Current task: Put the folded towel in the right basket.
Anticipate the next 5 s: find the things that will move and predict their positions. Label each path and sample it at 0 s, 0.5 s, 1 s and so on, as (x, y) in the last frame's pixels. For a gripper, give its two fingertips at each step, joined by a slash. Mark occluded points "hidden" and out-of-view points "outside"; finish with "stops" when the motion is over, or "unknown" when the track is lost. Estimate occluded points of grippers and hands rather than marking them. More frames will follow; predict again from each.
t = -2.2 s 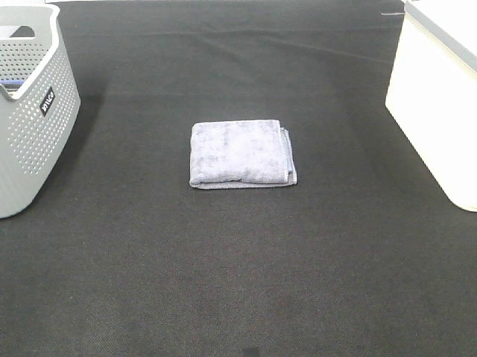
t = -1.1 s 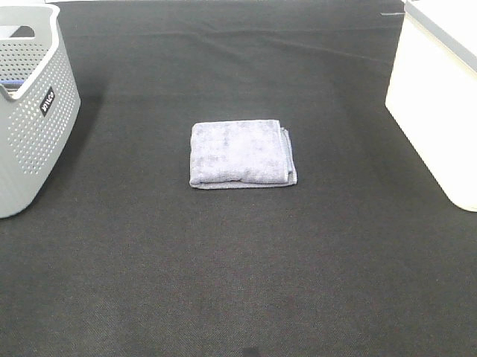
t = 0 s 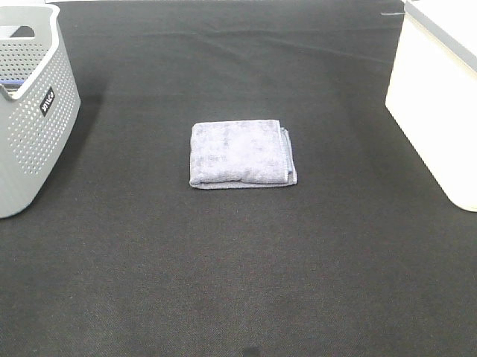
black robot gripper: outside outside outside outside outside outside outside outside outside (297, 71)/(344, 69) (271, 129)/(313, 134)

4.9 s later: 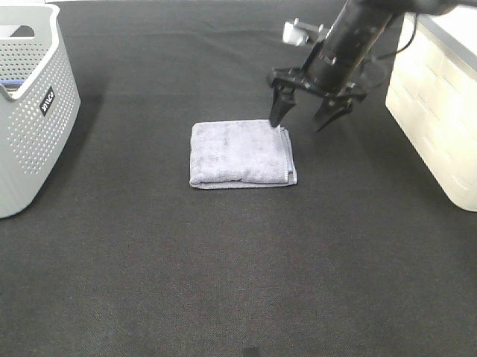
folded lavender towel: (242, 154) (242, 154) (242, 154) (246, 151) (256, 142) (318, 54) (423, 16) hidden hidden hidden hidden
black robot gripper: (274, 126)/(315, 131) (267, 139)/(305, 148) (268, 140)/(303, 151) (263, 142)/(290, 149) (277, 133)/(285, 132) outside outside outside outside (444, 27)/(476, 31) outside

